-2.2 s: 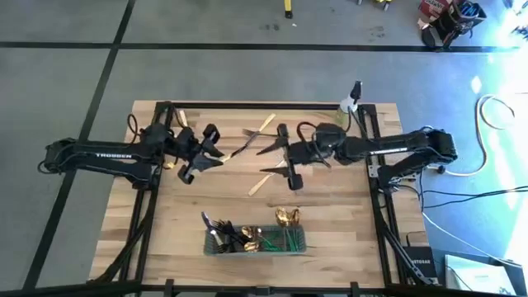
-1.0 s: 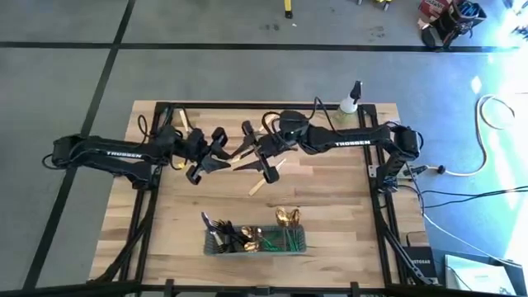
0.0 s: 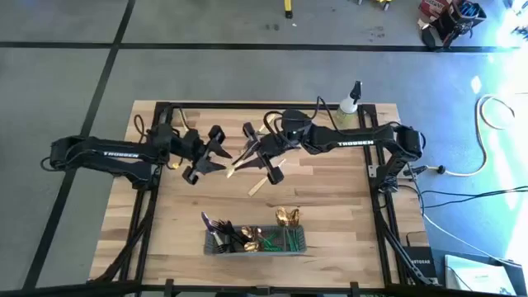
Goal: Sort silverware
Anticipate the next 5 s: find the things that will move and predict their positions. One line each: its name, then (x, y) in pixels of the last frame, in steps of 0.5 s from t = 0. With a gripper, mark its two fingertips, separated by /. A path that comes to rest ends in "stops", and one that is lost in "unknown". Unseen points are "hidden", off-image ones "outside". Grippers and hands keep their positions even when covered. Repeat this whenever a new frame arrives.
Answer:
cream-handled knife: (241, 159) (230, 182) (217, 202) (210, 216) (209, 227) (197, 232) (217, 237) stops
left gripper: (232, 157)/(227, 168) (217, 141)/(213, 157) (210, 140)/(208, 157) (214, 154)/(210, 168) (214, 161)/(211, 176) (214, 161)/(211, 176) (215, 159)/(213, 174) (216, 143)/(218, 156) (214, 129)/(215, 140) (206, 129)/(196, 134) (195, 144)/(185, 148)
right gripper: (233, 164)/(234, 169) (221, 187)/(224, 191) (209, 207)/(213, 212) (209, 219)/(214, 223) (210, 230)/(215, 233) (210, 233)/(214, 237) (216, 237)/(224, 239) (217, 232)/(229, 237) (231, 223)/(244, 232) (262, 214)/(274, 225) (284, 221)/(295, 229)

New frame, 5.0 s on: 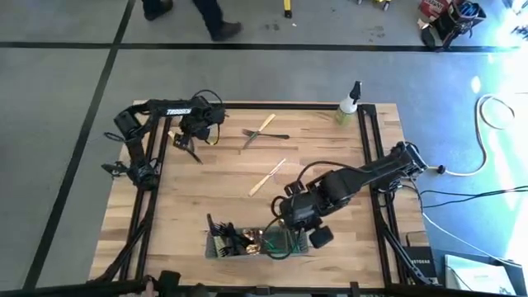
cream-handled knife: (186, 148) (186, 148) (188, 149) (192, 153) (209, 163) (231, 172) (235, 178) stops
left gripper: (195, 144)/(185, 148) (196, 148)/(186, 153) (194, 148)/(188, 152) (195, 152)/(192, 156) (208, 161)/(205, 166) (223, 170)/(221, 176) (230, 173)/(228, 181) (232, 167)/(231, 177) (226, 165)/(227, 177) (220, 171)/(222, 185) (217, 176)/(219, 190)
right gripper: (284, 221)/(295, 229) (285, 219)/(295, 227) (285, 220)/(295, 228) (286, 220)/(295, 229) (293, 208)/(301, 221) (304, 187)/(308, 200) (302, 181)/(304, 190) (298, 185)/(299, 194) (298, 183)/(298, 191) (296, 181)/(296, 189) (296, 179)/(296, 187)

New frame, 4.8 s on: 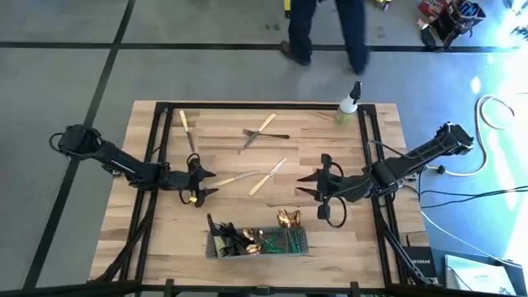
cream-handled knife: (233, 179) (233, 179) (235, 182) (235, 181) (233, 172) (232, 160) (238, 146) (245, 131) (248, 125) stops
left gripper: (217, 175)/(219, 189) (217, 177)/(219, 191) (220, 181)/(222, 190) (222, 182)/(224, 187) (225, 172)/(227, 177) (230, 158)/(232, 163) (231, 147)/(233, 153) (231, 136)/(233, 143) (232, 130)/(234, 138) (227, 128)/(234, 138) (207, 133)/(218, 149)
right gripper: (296, 180)/(296, 188) (297, 177)/(296, 185) (296, 176)/(295, 184) (292, 170)/(291, 178) (280, 159)/(279, 166) (263, 149)/(262, 156) (250, 143)/(249, 148) (236, 136)/(236, 141) (230, 132)/(231, 136) stops

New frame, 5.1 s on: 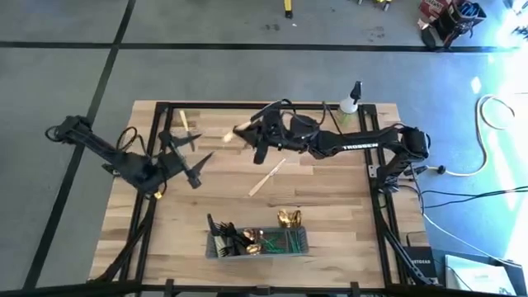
cream-handled knife: (215, 233) (215, 233) (215, 233) (217, 233) (220, 233) (225, 232) (230, 227) stops
cream-handled knife: (248, 123) (235, 165) (222, 207) (218, 224) (219, 224) (221, 223) (232, 223) stops
grey cutlery caddy: (257, 242) (257, 242) (257, 242) (259, 241) (263, 240) (268, 238) (275, 233) stops
left gripper: (202, 134)/(214, 152) (201, 158)/(209, 174) (201, 181)/(204, 196) (205, 201)/(205, 217) (211, 218)/(210, 237) (219, 230)/(216, 251) (225, 224)/(222, 243) (201, 189)/(209, 204) (199, 145)/(198, 156) (196, 130)/(186, 137) (195, 131)/(184, 137)
right gripper: (233, 129)/(234, 134) (225, 171)/(228, 175) (217, 213)/(222, 217) (216, 231)/(222, 234) (219, 232)/(225, 235) (224, 231)/(230, 234) (230, 230)/(238, 234) (231, 229)/(239, 235) (233, 227)/(241, 236) stops

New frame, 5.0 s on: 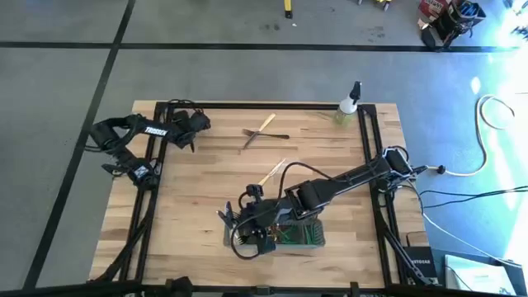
cream-handled knife: (187, 130) (187, 130) (194, 132) (204, 134) (220, 136) (222, 145) (222, 156) (221, 167) stops
left gripper: (195, 131)/(184, 137) (191, 132)/(186, 135) (197, 135)/(192, 137) (206, 135)/(203, 138) (221, 133)/(223, 137) (229, 142)/(229, 147) (236, 155)/(232, 160) (242, 168)/(234, 173) (241, 165)/(236, 173) (241, 161)/(237, 173) (236, 163)/(236, 176)
right gripper: (236, 226)/(245, 238) (237, 226)/(247, 238) (254, 197)/(258, 210) (268, 171)/(268, 186) (277, 150)/(277, 166) (269, 152)/(270, 167) (258, 159)/(258, 172) (246, 167)/(247, 177) stops

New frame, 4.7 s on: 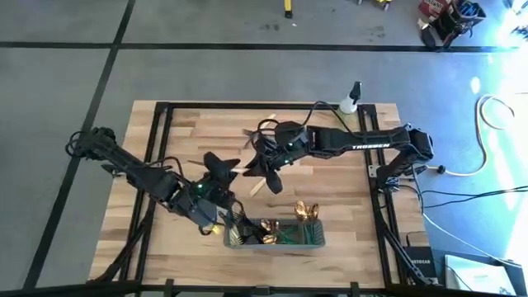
cream-handled knife: (219, 167) (225, 167) (231, 167) (236, 169) (238, 175) (238, 179) (238, 178) (235, 180) (241, 186) (236, 178) (235, 178)
left gripper: (241, 160)/(238, 173) (233, 165)/(235, 177) (226, 171)/(232, 181) (221, 175)/(231, 185) (228, 176)/(238, 190) (230, 172)/(238, 189) (231, 164)/(232, 180) (246, 164)/(243, 181) (243, 173)/(239, 191) stops
right gripper: (244, 168)/(243, 175) (245, 170)/(243, 177) (245, 172)/(243, 179) (246, 175)/(243, 182) (247, 180)/(244, 187) (248, 183)/(244, 191) (247, 183)/(244, 191) (246, 184)/(243, 191) (251, 190)/(248, 197) (247, 183)/(243, 191) (246, 182)/(243, 190)

